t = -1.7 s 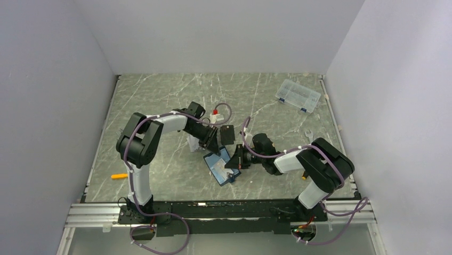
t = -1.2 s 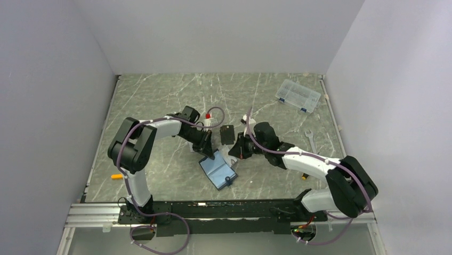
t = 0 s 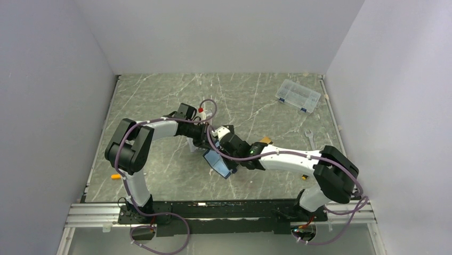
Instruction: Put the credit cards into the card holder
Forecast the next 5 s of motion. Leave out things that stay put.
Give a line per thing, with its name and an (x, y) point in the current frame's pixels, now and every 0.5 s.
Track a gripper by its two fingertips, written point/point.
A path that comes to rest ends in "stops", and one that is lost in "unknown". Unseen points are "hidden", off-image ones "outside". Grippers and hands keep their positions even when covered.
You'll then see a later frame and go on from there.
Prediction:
robot's left gripper: (217, 149)/(217, 149) (216, 149)/(216, 149) (216, 149)/(216, 149) (221, 148)/(221, 148) (220, 153)/(221, 152) (213, 159)/(216, 159) (214, 147)/(216, 149) (215, 147)/(215, 152) (212, 152)/(209, 157) (211, 161)/(208, 165) (213, 165)/(210, 169)

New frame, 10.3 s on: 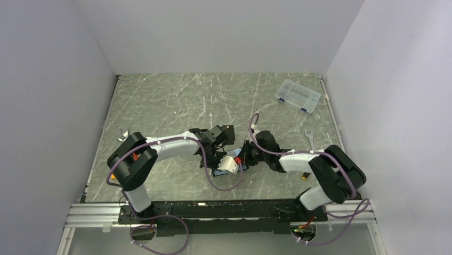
robot's right gripper: (234, 162)/(234, 162) (231, 162)/(232, 163) (233, 164)/(233, 164) (232, 164)/(232, 164) (229, 165)/(231, 164) (229, 163)/(235, 163) (226, 162)/(231, 161) (220, 163)/(225, 162) (225, 162)/(230, 161) stops

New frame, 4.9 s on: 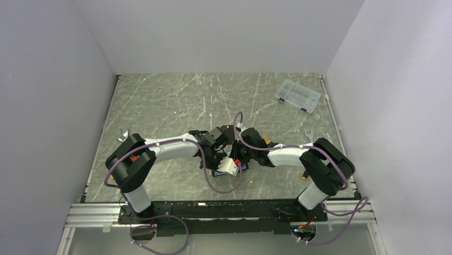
robot's left gripper: (213, 169)/(213, 169) (213, 169)/(213, 169) (207, 155)/(207, 155) (218, 134)/(218, 135) (220, 129)/(220, 130) (224, 134)/(224, 134) (223, 133)/(223, 133) (221, 129)/(221, 130) (223, 131)/(223, 131) (226, 131)/(226, 131) (227, 134)/(227, 134)
robot's right gripper: (227, 162)/(227, 162) (226, 162)/(226, 162) (233, 157)/(237, 157) (233, 129)/(243, 130) (232, 130)/(239, 133) (232, 130)/(236, 133) (231, 132)/(235, 134) (231, 131)/(235, 134) (231, 131)/(235, 134) (231, 131)/(235, 135) (234, 133)/(236, 136)

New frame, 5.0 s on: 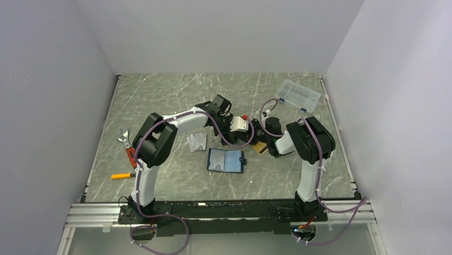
black credit card: (230, 135) (233, 134) (235, 133) (234, 129) (233, 124) (232, 121) (229, 118) (226, 119) (224, 120) (223, 122) (224, 124)
robot's left gripper: (227, 134)/(227, 134) (229, 136)/(229, 136) (216, 115)/(218, 121) (217, 123)/(222, 132) (221, 121)/(223, 124) (223, 126)/(224, 130) (224, 125)/(224, 125) stops
robot's right gripper: (234, 133)/(236, 136) (235, 136)/(235, 136) (237, 134)/(237, 134) (235, 131)/(235, 131) (234, 124)/(235, 124) (232, 122)/(232, 122) (230, 119)/(230, 119) (224, 120)/(225, 120) (225, 120)/(226, 119) (225, 116)/(226, 116) (226, 122)/(226, 122)

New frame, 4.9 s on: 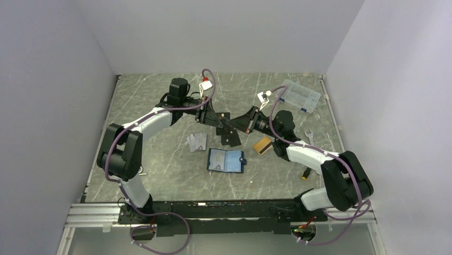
black credit card: (223, 122) (234, 139) (241, 156) (241, 154) (240, 156) (241, 162) (242, 165) (246, 165) stops
robot's left gripper: (223, 126)/(223, 126) (220, 128)/(222, 131) (205, 116)/(211, 127) (178, 117)/(189, 131) (178, 134)/(190, 150) (178, 135)/(190, 151) (181, 139)/(192, 155) (194, 155)/(203, 169) (206, 158)/(211, 163) stops
robot's right gripper: (226, 122)/(226, 122) (236, 137)/(236, 137) (243, 155)/(243, 155) (243, 150)/(243, 150) (241, 155)/(241, 155) (243, 161)/(243, 161) (244, 162)/(244, 162) (248, 161)/(249, 161) stops

